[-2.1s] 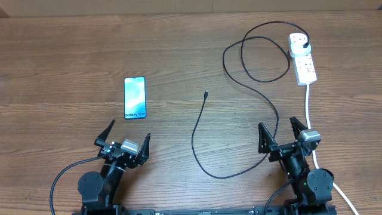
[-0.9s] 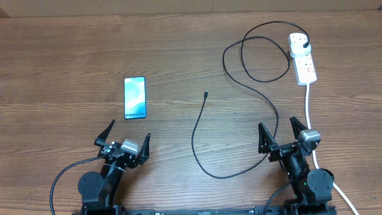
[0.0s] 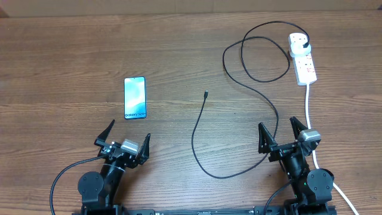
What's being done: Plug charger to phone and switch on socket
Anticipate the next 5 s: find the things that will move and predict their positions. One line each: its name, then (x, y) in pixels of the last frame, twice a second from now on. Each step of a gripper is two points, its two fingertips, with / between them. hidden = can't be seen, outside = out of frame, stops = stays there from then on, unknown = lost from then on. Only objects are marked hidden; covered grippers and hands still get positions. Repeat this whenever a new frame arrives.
robot's left gripper: (115, 121)/(146, 133) (108, 119)/(141, 129) (104, 100)/(138, 111) (108, 70)/(138, 75) (115, 79)/(139, 77) (120, 85)/(144, 85) (123, 96)/(146, 95) (125, 98)/(146, 95) (126, 98)/(145, 96) (125, 101)/(143, 99) (121, 93)/(140, 91)

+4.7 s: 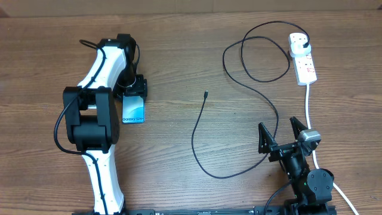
blue-screen smartphone: (134, 102) (132, 94) (133, 91) (133, 91) (130, 94) (126, 93) (124, 93) (124, 93) (125, 94) (126, 94) (128, 95)
robot's left gripper: (123, 101)/(142, 99) (121, 91)/(140, 90) (123, 95)/(143, 93) (125, 94)/(141, 92) (124, 93)/(140, 92) (117, 83)/(138, 82) (111, 88)/(132, 86) (114, 87)/(138, 85) (115, 92)/(138, 88) (117, 93)/(138, 90) (117, 101)/(140, 96)

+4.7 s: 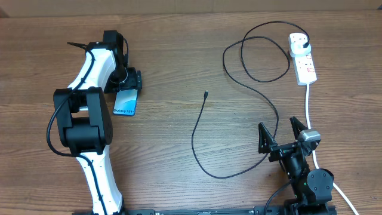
blue-screen smartphone: (127, 95) (129, 94) (132, 93) (134, 92) (135, 92) (135, 91) (134, 90) (133, 88) (134, 88) (135, 87) (142, 90)
robot's left gripper: (117, 93)/(138, 90) (118, 104)/(140, 98) (121, 100)/(142, 95) (124, 97)/(145, 94) (125, 95)/(143, 93) (126, 95)/(143, 93) (124, 90)/(141, 88) (124, 90)/(141, 88) (124, 90)/(141, 88) (125, 90)/(142, 87) (142, 93)/(156, 85)

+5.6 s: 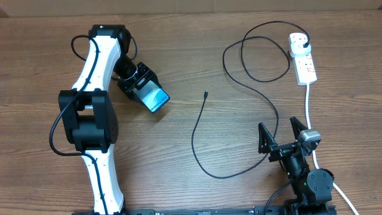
blue-screen smartphone: (148, 94) (160, 93) (172, 95) (178, 92) (178, 90) (175, 89) (172, 88) (176, 91) (181, 94) (185, 97) (189, 101)
robot's left gripper: (146, 102)/(158, 90) (163, 103)/(174, 89) (169, 105)/(179, 89) (175, 100)/(184, 84) (177, 95)/(185, 78) (166, 100)/(177, 87) (165, 96)/(177, 84) (162, 96)/(172, 83) (174, 100)/(185, 88) (180, 102)/(191, 90) (184, 104)/(196, 92)
robot's right gripper: (262, 124)/(291, 118) (262, 124)/(291, 118) (262, 124)/(291, 118) (262, 124)/(291, 118) (266, 121)/(294, 114) (259, 111)/(281, 106) (228, 85)/(241, 87) (205, 90)/(217, 98) (191, 95)/(201, 101) (190, 97)/(198, 103) (192, 98)/(197, 102)

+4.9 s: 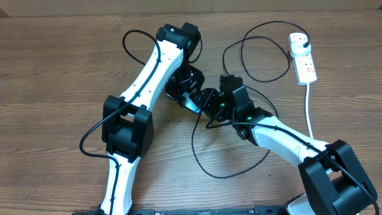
blue-screen smartphone: (189, 100) (188, 104) (187, 103) (205, 81) (209, 58) (207, 57) (204, 58) (201, 59) (200, 59) (198, 58) (195, 56)
robot's left gripper: (184, 104)/(196, 92) (186, 103)/(195, 93) (187, 94)/(188, 94) (173, 76)/(176, 72) (189, 75)/(195, 65) (194, 67)/(200, 58) (195, 63)/(200, 53) (195, 60)/(199, 53) (195, 58)/(198, 53) (197, 54)/(197, 53) (194, 50)/(194, 50)
robot's right gripper: (192, 97)/(197, 102) (193, 102)/(193, 102) (194, 100)/(194, 100) (211, 82)/(211, 82) (215, 60)/(215, 60) (211, 59)/(211, 59) (208, 60)/(208, 60) (203, 63)/(203, 63) (201, 63)/(201, 63) (201, 62)/(201, 63) (195, 54)/(198, 77)

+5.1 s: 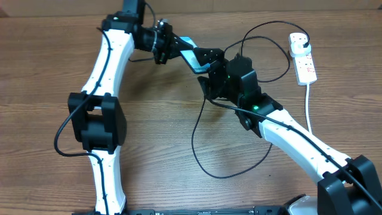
blue-screen smartphone: (194, 56) (182, 54) (171, 53) (161, 51) (161, 51) (163, 52) (165, 54) (169, 56) (154, 51) stops
robot's left gripper: (188, 48)/(188, 48) (158, 39)/(158, 39) (159, 40)/(159, 40) (159, 44)/(159, 44) (159, 44)/(159, 44) (159, 45)/(159, 45) (163, 46)/(163, 46) (166, 48)/(166, 47) (150, 44)/(150, 44) (148, 45)/(148, 45) (147, 46)/(147, 45)
robot's right gripper: (196, 52)/(202, 76) (212, 75)/(232, 90) (198, 76)/(220, 81) (204, 87)/(215, 90) (206, 93)/(214, 95) (203, 98)/(206, 99) (203, 95)/(205, 96) (207, 89)/(214, 92) (205, 93)/(211, 95) (199, 92)/(203, 93) (204, 99)/(204, 99)

